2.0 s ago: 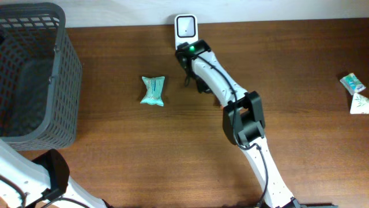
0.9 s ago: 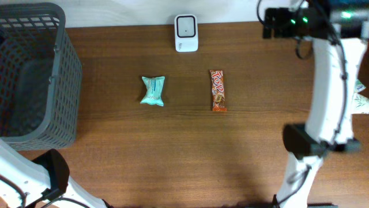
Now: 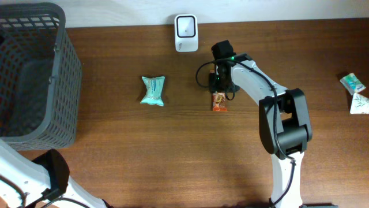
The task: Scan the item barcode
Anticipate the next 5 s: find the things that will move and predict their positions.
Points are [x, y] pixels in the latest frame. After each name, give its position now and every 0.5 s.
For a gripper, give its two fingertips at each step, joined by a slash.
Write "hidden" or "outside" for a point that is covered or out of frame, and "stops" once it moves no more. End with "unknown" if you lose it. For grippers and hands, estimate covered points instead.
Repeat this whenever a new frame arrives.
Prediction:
red-orange candy bar: [218, 91] [196, 22] [295, 34] [337, 89] [347, 98] stops
teal snack packet: [153, 91] [153, 91] [153, 91] [153, 91] [153, 91] [153, 91] [153, 91] [161, 85] [174, 76] [184, 68] hidden
robot's right gripper: [212, 88]/[223, 88] [190, 15]/[190, 15] [300, 32]/[300, 32] [353, 73]/outside [219, 47]/[244, 57] [206, 50]/[232, 57] [154, 58]/[178, 57] [143, 91]/[159, 89] [156, 95]/[160, 95] [205, 65]/[205, 65] [197, 21]/[198, 21]

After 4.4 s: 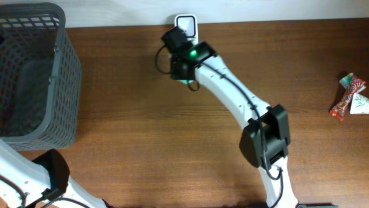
teal snack packet: [184, 68] hidden hidden [337, 92] [336, 92] hidden hidden [336, 92] stops
robot's right gripper: [186, 70]/[187, 70] [208, 22]/[209, 22] [218, 24]/[218, 24] [331, 77]/[335, 78] [345, 62]/outside [293, 77]/[330, 92] [285, 83]/[322, 94] [271, 114]/[304, 113] [269, 122]/[301, 121] [269, 124]/[300, 125] [269, 124]/[299, 125]

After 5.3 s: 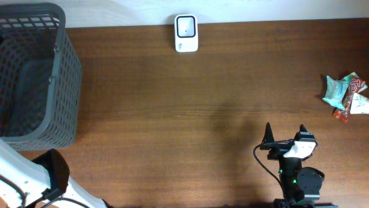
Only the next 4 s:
robot's left gripper: outside [67, 39]/[109, 38] [90, 115]/[127, 123] [92, 128]/[124, 128] [92, 133]/[124, 132] stops

